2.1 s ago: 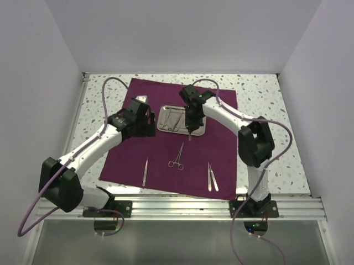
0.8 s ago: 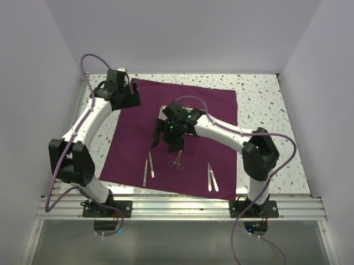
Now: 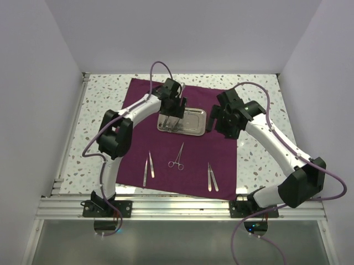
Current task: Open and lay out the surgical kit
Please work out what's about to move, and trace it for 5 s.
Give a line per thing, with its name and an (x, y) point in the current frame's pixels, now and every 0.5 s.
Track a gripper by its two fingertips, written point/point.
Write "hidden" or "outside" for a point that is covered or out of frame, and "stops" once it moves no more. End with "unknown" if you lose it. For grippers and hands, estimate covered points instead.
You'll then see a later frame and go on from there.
slim steel tweezers: (177, 122) (177, 122) (175, 121) (167, 129) (146, 153) (145, 158) stops
flat steel scalpel handle: (179, 113) (179, 113) (180, 113) (182, 113) (185, 113) (184, 114) (184, 115) (187, 117) stops
robot's left gripper: (171, 115)/(183, 118) (173, 120)/(180, 121) (177, 120)/(177, 120) (170, 108)/(170, 108) (146, 153)/(146, 153) (136, 152)/(152, 153) (133, 152)/(150, 153) (132, 153)/(149, 153) (132, 152)/(149, 152) (138, 135)/(155, 136) (139, 133)/(156, 134)
robot's right gripper: (208, 131)/(225, 136) (211, 131)/(227, 136) (212, 131)/(227, 136) (196, 121)/(209, 125) (186, 111)/(197, 114) (182, 112)/(191, 114) (183, 111)/(191, 113) (187, 112)/(189, 113) (188, 112)/(188, 112) (189, 108)/(189, 108) (188, 111)/(199, 113)

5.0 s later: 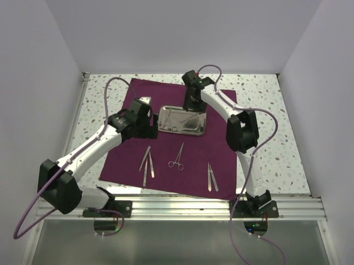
flat steel scalpel handle: (189, 118) (189, 118) (189, 118) (189, 118) (190, 117) (196, 126) (207, 148) (206, 174) stops
steel surgical scissors: (166, 120) (166, 120) (166, 122) (166, 123) (166, 123) (166, 123) (166, 123) (166, 123) (165, 123) (166, 122) (168, 132)
robot's left gripper: (139, 134)/(156, 135) (138, 136)/(155, 137) (134, 136)/(151, 137) (128, 138)/(145, 138) (128, 139)/(144, 139) (135, 122)/(150, 122) (150, 115)/(164, 115) (161, 120)/(171, 121) (167, 116)/(168, 117) (168, 113)/(168, 113) (170, 119)/(170, 119)
robot's right gripper: (189, 111)/(200, 113) (195, 112)/(204, 115) (193, 110)/(200, 113) (194, 111)/(195, 111) (194, 111)/(194, 111) (194, 108)/(194, 108) (212, 147)/(212, 147) (205, 157)/(217, 157) (209, 156)/(221, 155) (209, 153)/(221, 152) (208, 145)/(222, 144)

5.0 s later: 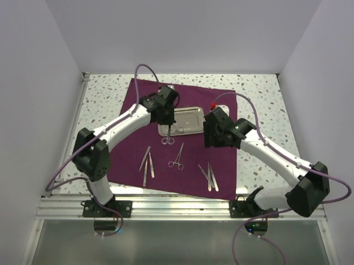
steel surgical scissors: (168, 133) (167, 157) (166, 166) stops
robot's left gripper: (171, 123)/(171, 123) (166, 149)/(180, 149) (132, 122)/(148, 117) (112, 130)/(127, 124) (111, 130)/(125, 125) (110, 131)/(124, 125) (111, 131)/(125, 125) (113, 133)/(126, 127) stops
robot's right gripper: (208, 143)/(222, 142) (201, 125)/(216, 125) (172, 119)/(186, 118) (164, 124)/(176, 122) (172, 123)/(174, 122) (172, 122)/(173, 122) (175, 117)/(175, 117) (168, 125)/(173, 125) (163, 130)/(167, 130) stops

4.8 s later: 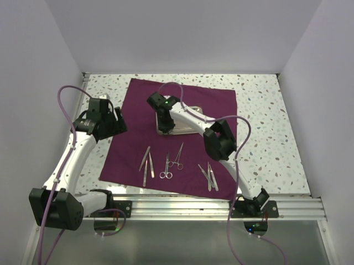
steel surgical scissors: (173, 130) (173, 130) (174, 130) (175, 131) (175, 131) (175, 131) (175, 131) (174, 130) (173, 131) (179, 154) (182, 164)
robot's left gripper: (112, 134)/(126, 129) (112, 134)/(126, 130) (111, 134)/(125, 130) (111, 134)/(125, 129) (131, 126)/(145, 123) (159, 124)/(171, 124) (166, 127)/(171, 127) (168, 127)/(168, 127) (172, 126)/(172, 126) (180, 153)/(180, 153) (171, 153)/(189, 152)
robot's right gripper: (164, 130)/(168, 130) (166, 131)/(166, 131) (167, 129)/(167, 129) (180, 137)/(180, 137) (184, 141)/(197, 140) (218, 139)/(233, 140) (225, 141)/(239, 142) (227, 139)/(241, 140) (227, 133)/(241, 135) (228, 133)/(244, 134) (227, 142)/(249, 144)

